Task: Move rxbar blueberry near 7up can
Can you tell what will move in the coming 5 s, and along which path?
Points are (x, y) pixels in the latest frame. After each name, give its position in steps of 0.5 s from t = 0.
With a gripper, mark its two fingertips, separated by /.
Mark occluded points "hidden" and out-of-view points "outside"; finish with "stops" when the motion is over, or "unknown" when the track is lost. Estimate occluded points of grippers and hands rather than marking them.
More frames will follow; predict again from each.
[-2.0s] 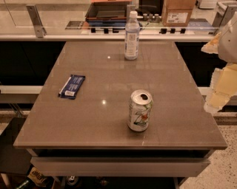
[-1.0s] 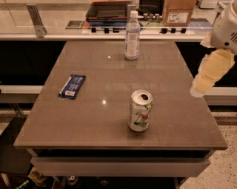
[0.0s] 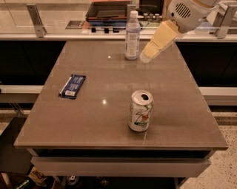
robot gripper: (144, 60)/(170, 30) (128, 62)/(157, 33) (113, 71)/(143, 44) (109, 71)/(140, 44) (99, 70)/(139, 47) (87, 69)/(138, 53) (79, 68)/(134, 63) (74, 70)/(129, 69) (71, 71)/(125, 73) (70, 73)/(123, 75) (69, 74)/(120, 77)

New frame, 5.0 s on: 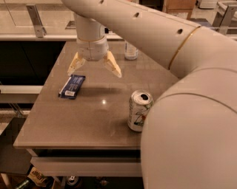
robot gripper: (69, 74)/(120, 77) (64, 76)/(116, 79) (59, 78)/(111, 82) (55, 80)/(107, 84) (54, 82)/(106, 85) (54, 83)/(106, 86) (55, 82)/(106, 87) (55, 81)/(106, 85) (57, 81)/(107, 85) (59, 82)/(107, 85) (60, 83)/(107, 86)

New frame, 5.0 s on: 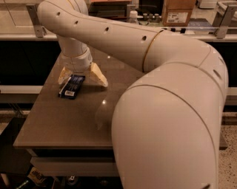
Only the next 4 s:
dark blue rxbar blueberry: (72, 87) (72, 87) (72, 87) (76, 88) stops
robot gripper: (60, 83)/(107, 86) (60, 85)/(103, 87) (60, 86)/(99, 87) (67, 85)/(89, 87) (69, 85)/(85, 86) (67, 85)/(83, 86) (67, 85)/(83, 86) (64, 83)/(89, 84) (54, 81)/(103, 80)

